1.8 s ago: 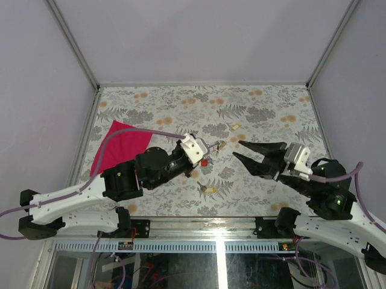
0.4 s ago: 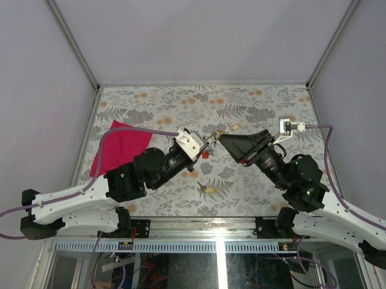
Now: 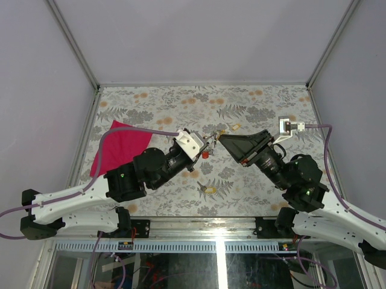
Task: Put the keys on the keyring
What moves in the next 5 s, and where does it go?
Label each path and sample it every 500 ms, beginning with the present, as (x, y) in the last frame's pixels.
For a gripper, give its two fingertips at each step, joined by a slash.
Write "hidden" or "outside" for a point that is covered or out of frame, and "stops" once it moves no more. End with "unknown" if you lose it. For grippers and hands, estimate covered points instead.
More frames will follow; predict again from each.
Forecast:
keyring with hooks and tagged keys: (210, 143) (210, 143) (210, 143) (212, 146) (212, 158) (226, 166) (224, 171) (222, 175) (219, 180) (217, 185) (218, 188)
robot's left gripper: (207, 141)/(208, 142) (207, 141)/(208, 142) (207, 140)/(209, 142) (209, 144)/(211, 146) (215, 152)/(219, 159) (212, 163)/(213, 169) (215, 169)/(216, 175) (216, 168)/(217, 174) (220, 170)/(220, 174) stops
robot's right gripper: (220, 137)/(221, 135) (216, 138)/(217, 136) (216, 136)/(216, 136) (217, 139)/(217, 139) (220, 144)/(220, 144) (226, 156)/(226, 156) (223, 167)/(223, 167) (220, 171)/(220, 171) (220, 172)/(220, 172) (220, 173)/(220, 173) (224, 179)/(224, 171)

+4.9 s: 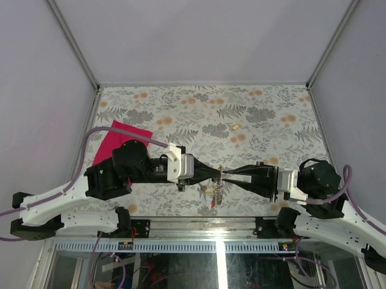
keyring with hooks and tagged keys: (218, 188) (214, 186) (211, 182) (219, 181) (211, 182) (212, 181) (215, 182) (218, 182) stops
robot's left gripper: (222, 173)/(222, 173) (220, 172)/(220, 172) (210, 172)/(210, 172) (214, 170)/(214, 170) (215, 170)/(215, 171) (214, 170)/(214, 171) (214, 170)/(214, 171) (214, 169)/(215, 174) (213, 169)/(214, 177) (218, 170)/(220, 178) (220, 169)/(221, 177)
robot's right gripper: (222, 178)/(223, 172) (224, 172)/(226, 164) (223, 172)/(224, 163) (217, 172)/(218, 164) (220, 174)/(221, 166) (216, 172)/(216, 166) (214, 171)/(214, 170) (214, 170)/(214, 170) (222, 170)/(222, 170) (222, 171)/(222, 171) (224, 173)/(224, 173)

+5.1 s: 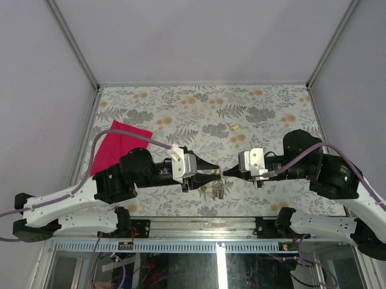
keyring with hooks and tagged keys: (218, 185) (220, 185) (209, 183) (203, 163) (196, 155) (195, 155) (198, 162) (201, 168) (197, 164) (203, 170) (210, 168)
robot's left gripper: (220, 169)/(222, 176) (223, 173)/(223, 173) (211, 172)/(211, 172) (203, 148)/(203, 148) (196, 145)/(196, 146) (196, 148)/(196, 148) (196, 148)/(196, 149) (196, 148)/(196, 149) (196, 149)/(196, 149) (190, 148)/(189, 159) (188, 145)/(190, 157)
robot's right gripper: (224, 173)/(224, 173) (225, 174)/(225, 174) (227, 175)/(227, 167) (219, 167)/(222, 153) (211, 157)/(213, 144) (216, 146)/(217, 139) (207, 153)/(206, 144) (201, 154)/(201, 147) (198, 151)/(198, 150) (206, 153)/(206, 153) (220, 158)/(220, 158)

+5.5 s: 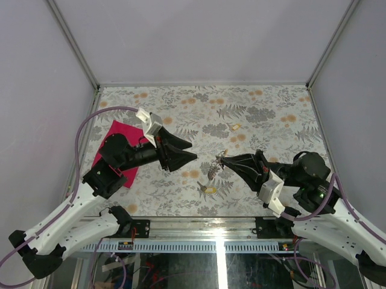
keyring with hooks and tagged keys: (216, 166) (226, 169) (238, 174) (241, 173) (241, 176) (245, 173) (243, 174) (239, 175) (234, 177) (229, 179) (223, 179)
key with yellow tag: (207, 188) (207, 188) (207, 188) hidden (207, 188) (207, 188) (207, 188) (207, 188) (208, 183) (209, 177) (210, 173)
robot's left gripper: (193, 145)/(197, 154) (191, 144)/(198, 150) (198, 171)/(207, 175) (203, 183)/(212, 189) (198, 184)/(207, 186) (198, 188)/(205, 189) (199, 190)/(204, 190) (203, 189)/(203, 189) (205, 179)/(205, 179) (207, 174)/(207, 174) (211, 167)/(211, 168)
robot's right gripper: (221, 160)/(221, 160) (228, 162)/(228, 162) (242, 164)/(242, 164) (248, 166)/(248, 166) (248, 166)/(248, 166) (247, 165)/(247, 165) (247, 166)/(247, 166) (247, 166)/(247, 166) (249, 166)/(249, 166) (238, 171)/(238, 171) (227, 170)/(227, 170)

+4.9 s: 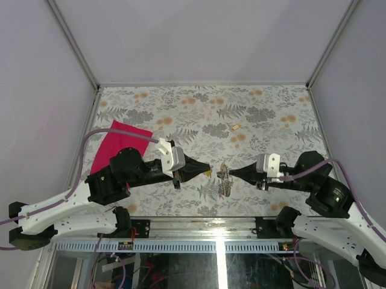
keyring with hooks and tagged keys: (225, 181) (214, 181) (207, 183) (209, 182) (208, 180) (208, 178) (209, 171) (212, 163) (214, 169) stops
key with yellow tag: (209, 172) (205, 175) (201, 176) (201, 176) (202, 175) (203, 172) (204, 165) (208, 158) (210, 164) (212, 166) (212, 167)
robot's left gripper: (211, 167)/(211, 167) (204, 169)/(204, 169) (201, 173)/(201, 173) (202, 173)/(202, 173) (203, 173)/(203, 173) (203, 171)/(203, 172) (204, 162)/(204, 163) (202, 156)/(203, 161) (201, 150)/(203, 157) (211, 155)/(212, 162) (215, 157)/(215, 162)
robot's right gripper: (229, 172)/(229, 172) (213, 173)/(213, 173) (210, 174)/(210, 174) (210, 174)/(210, 174) (212, 169)/(212, 169) (212, 166)/(212, 166) (212, 158)/(212, 158) (216, 153)/(216, 153) (217, 160)/(217, 160) stops

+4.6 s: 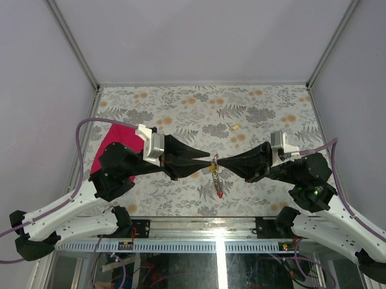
keyring with hooks and tagged keys: (217, 175) (215, 170) (216, 174) (213, 175) (207, 182) (203, 184) (202, 186) (204, 186) (207, 186) stops
key with yellow tag: (213, 167) (212, 167) (212, 168) (212, 169) hidden hidden hidden hidden hidden (205, 179) (207, 179)
robot's left gripper: (211, 156)/(212, 162) (215, 157)/(215, 162) (215, 160)/(215, 161) (213, 164)/(213, 165) (207, 172)/(207, 173) (203, 176)/(203, 176) (203, 176)/(203, 176) (203, 176)/(203, 176) (202, 174)/(203, 176) (198, 172)/(198, 178) (207, 173)/(207, 179)
robot's right gripper: (218, 160)/(218, 160) (218, 160)/(218, 160) (218, 161)/(218, 161) (227, 166)/(229, 157) (218, 176)/(219, 165) (209, 179)/(208, 172) (205, 178)/(205, 172) (205, 176)/(205, 174) (205, 175)/(205, 175) (211, 175)/(211, 175) (213, 175)/(213, 175)

